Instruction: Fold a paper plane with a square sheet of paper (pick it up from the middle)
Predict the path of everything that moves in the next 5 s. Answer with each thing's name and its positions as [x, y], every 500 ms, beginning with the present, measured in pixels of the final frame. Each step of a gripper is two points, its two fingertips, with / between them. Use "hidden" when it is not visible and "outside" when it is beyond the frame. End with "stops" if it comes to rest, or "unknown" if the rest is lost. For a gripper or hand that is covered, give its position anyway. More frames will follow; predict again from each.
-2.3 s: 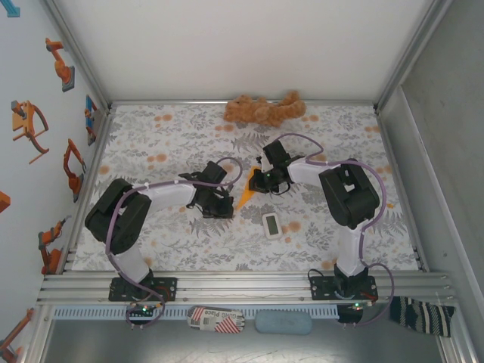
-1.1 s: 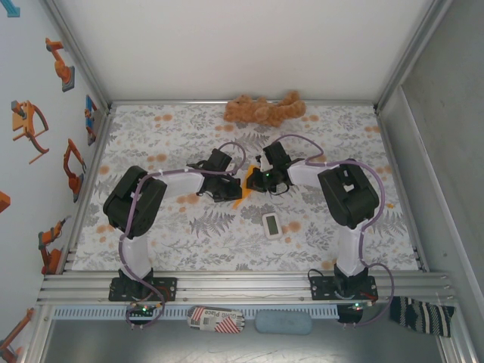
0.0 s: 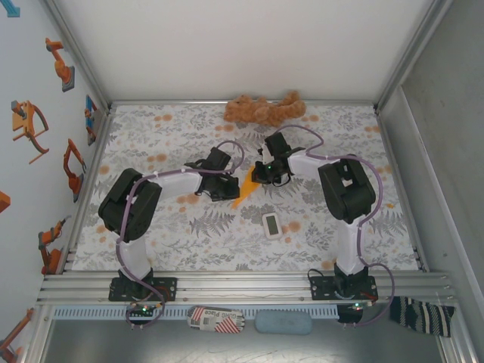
robot's left gripper: [238, 196]/[239, 196] [245, 186]/[246, 186] [248, 191]/[248, 191] [247, 191]/[248, 191] [247, 191]/[248, 191] [247, 191]/[248, 191] [247, 191]/[247, 191] [247, 189]/[248, 189] [247, 201]/[248, 200] [245, 201]/[246, 200] [244, 203]/[245, 203]
robot's right gripper: [253, 181]/[253, 181] [252, 184]/[252, 184] [252, 184]/[252, 184] [256, 176]/[256, 176] [261, 180]/[261, 180] [271, 168]/[272, 168] [271, 168]/[271, 168] [255, 184]/[255, 184] [256, 183]/[256, 183] stops

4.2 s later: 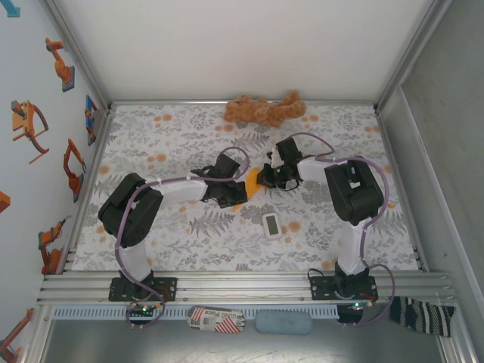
orange folded paper plane: [252, 187] [252, 187] [252, 187] [252, 187] [252, 187] [252, 187] [253, 187] [253, 188] [253, 189] [244, 183] [228, 174]
robot's left gripper: [245, 201]/[246, 200] [244, 202]/[245, 202] [245, 203]/[245, 203] [245, 203]/[245, 203] [245, 203]/[245, 203] [246, 197]/[252, 196] [196, 193]/[217, 187] [176, 202]/[200, 194] [179, 206]/[202, 198] [177, 205]/[201, 197] [166, 200]/[185, 186]
robot's right gripper: [256, 183]/[256, 183] [256, 183]/[256, 183] [247, 183]/[247, 183] [248, 192]/[248, 192] [268, 172]/[268, 173] [284, 157]/[286, 158] [265, 177]/[274, 180] [253, 184]/[262, 187] [260, 190]/[266, 192] [262, 185]/[262, 185] [221, 161]/[221, 161]

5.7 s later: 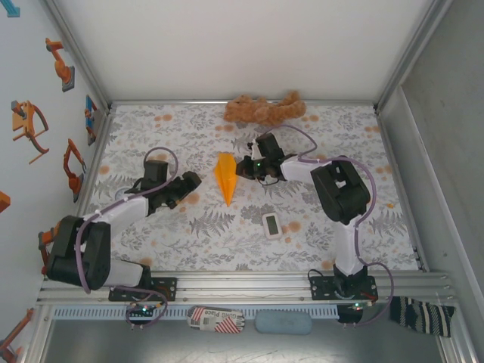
orange folded paper plane: [225, 175] [230, 175] [231, 175] [231, 174] [232, 173] [231, 173] [231, 173] [231, 173] [231, 173] [233, 172] [245, 169]
robot's left gripper: [184, 194]/[199, 182] [209, 183]/[219, 175] [215, 178]/[223, 174] [219, 175]/[221, 174] [218, 176]/[218, 176] [219, 175]/[220, 175] [221, 174]/[222, 174] [221, 175]/[222, 175] [221, 174]/[221, 174] [219, 175]/[223, 172] [195, 170]/[208, 161]
robot's right gripper: [235, 172]/[235, 172] [239, 172]/[239, 172] [240, 173]/[240, 173] [240, 172]/[240, 172] [247, 172]/[247, 172] [248, 174]/[250, 175] [238, 174]/[246, 176] [226, 181]/[236, 181] [227, 184]/[236, 184] [230, 184]/[235, 184] [247, 178]/[248, 178]

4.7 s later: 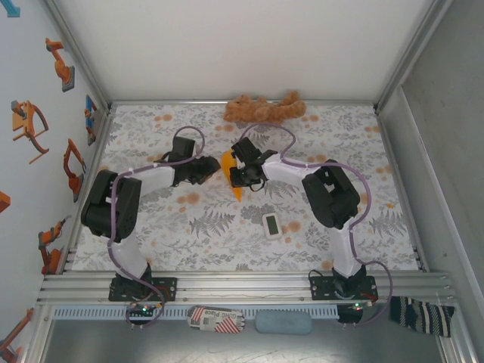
orange folded paper plane: [234, 172] [249, 168] [252, 170] [252, 171] [253, 170] [256, 161] [256, 156] stops
robot's left gripper: [212, 174]/[219, 168] [187, 177]/[204, 167] [178, 181]/[200, 170] [176, 182]/[197, 171] [171, 181]/[194, 171] [170, 183]/[192, 172] [170, 183]/[192, 173] [170, 184]/[192, 174] [170, 184]/[192, 174] [154, 181]/[178, 170] [116, 173]/[142, 160]
robot's right gripper: [234, 182]/[236, 182] [253, 175]/[254, 175] [253, 178]/[256, 178] [254, 179]/[257, 179] [255, 177]/[256, 177] [258, 162]/[260, 162] [257, 165]/[263, 165] [256, 164]/[265, 164] [255, 164]/[265, 163] [258, 145]/[270, 145] [311, 136]/[340, 141]

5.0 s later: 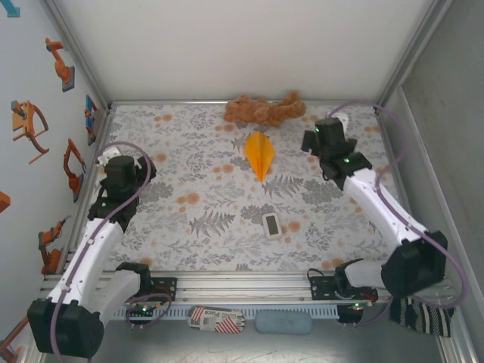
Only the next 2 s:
robot's left gripper: [116, 174]/[142, 160] [115, 181]/[142, 173] [131, 176]/[157, 173] [133, 168]/[158, 166] [133, 169]/[158, 167]
robot's right gripper: [312, 136]/[342, 142] [346, 176]/[372, 186] [333, 168]/[359, 173] stops

